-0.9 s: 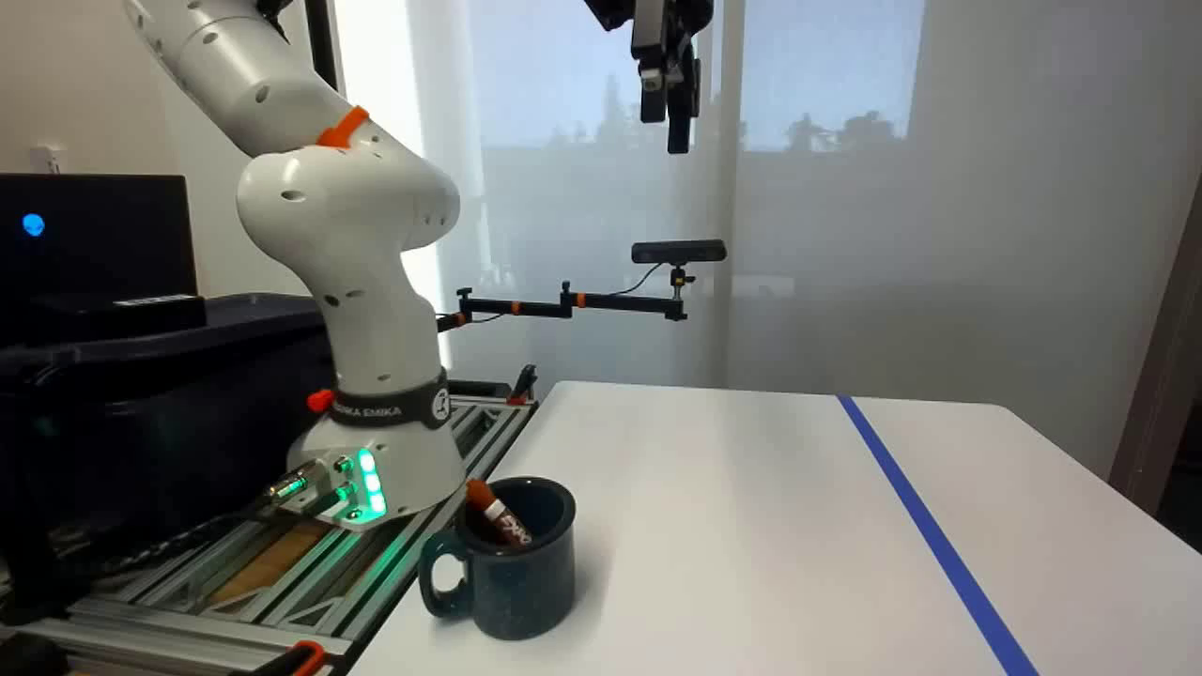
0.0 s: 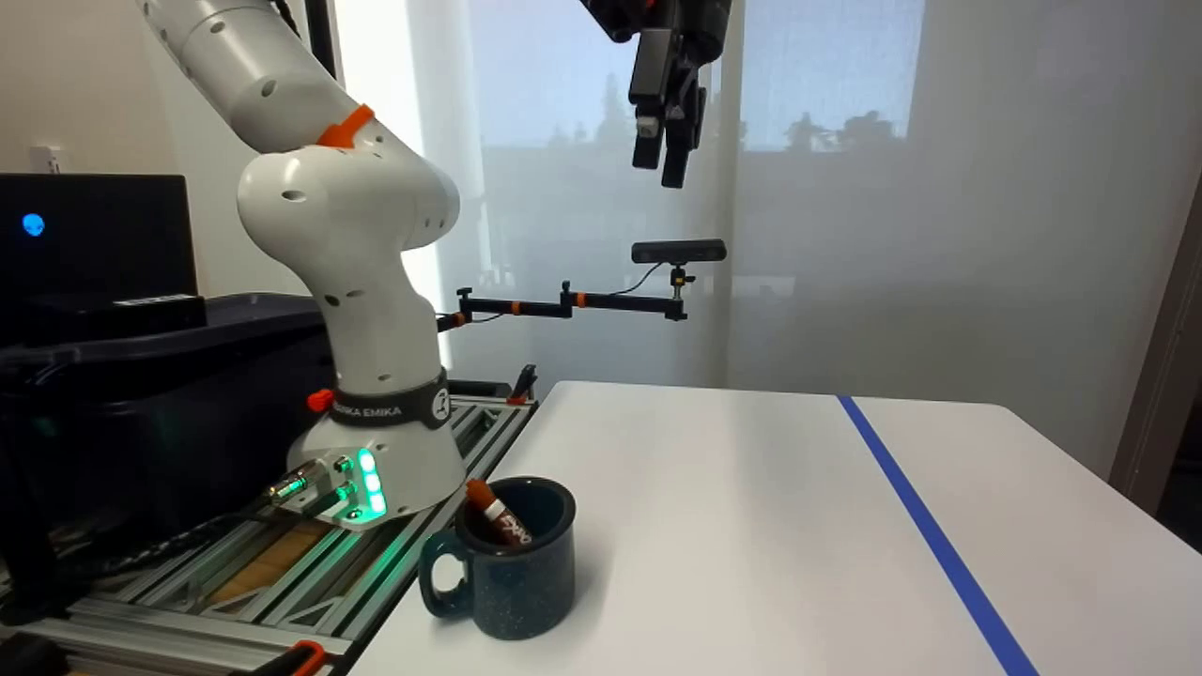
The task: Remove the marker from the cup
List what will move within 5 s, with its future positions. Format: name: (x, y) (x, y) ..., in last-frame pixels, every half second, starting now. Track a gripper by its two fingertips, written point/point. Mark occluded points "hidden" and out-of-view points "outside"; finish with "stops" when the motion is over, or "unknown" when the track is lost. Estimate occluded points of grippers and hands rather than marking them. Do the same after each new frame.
gripper: (646, 167)/(670, 187) (580, 269)/(618, 263) (516, 362)/(565, 338) (460, 440)/(522, 411) (468, 458)/(526, 425) (469, 462)/(525, 428) (480, 496)/(531, 454) (487, 518)/(520, 484) (487, 527)/(515, 492) (495, 535)/(515, 505) (503, 537)/(511, 524)

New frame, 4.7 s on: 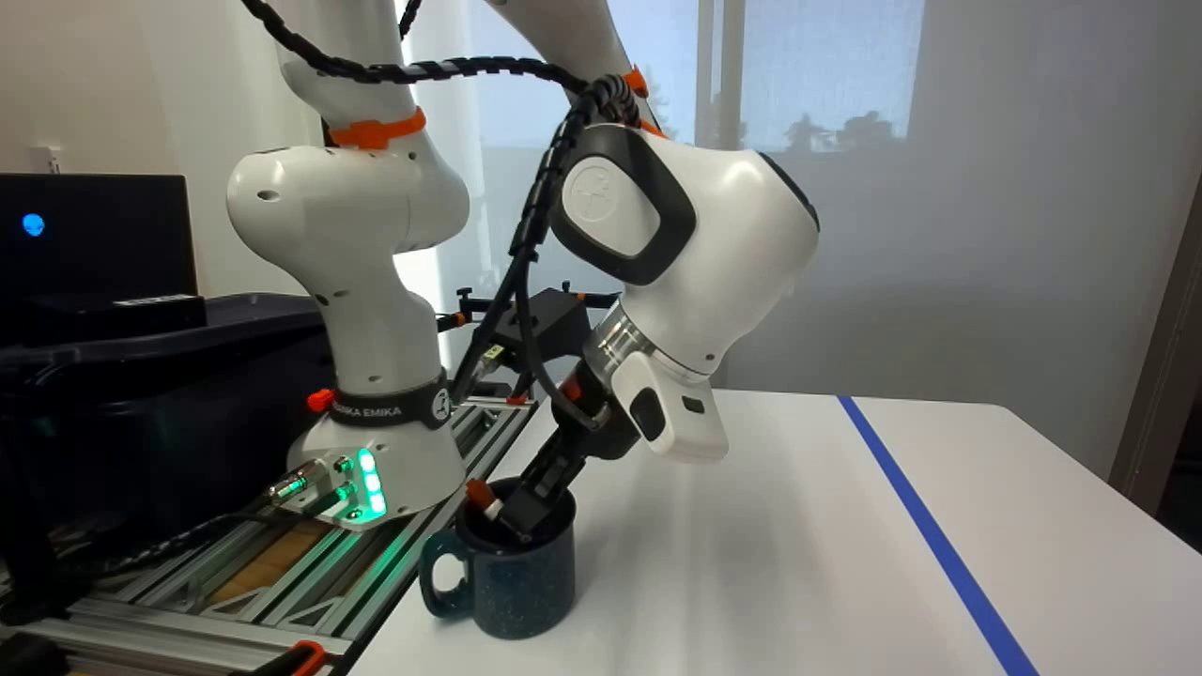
brown Expo marker: (515, 535) (511, 500) (508, 465) (523, 446) (613, 491) (675, 535) (682, 580) (689, 625) (693, 651) stops
gripper: (496, 537)/(514, 509) (503, 535)/(511, 521) (468, 470)/(477, 457) (505, 438)/(516, 426) (609, 469)/(620, 456) (668, 552)/(680, 537) (674, 626)/(684, 610) (672, 662)/(681, 644) (663, 662)/(679, 620) (617, 585)/(646, 514) (632, 470)/(649, 421)

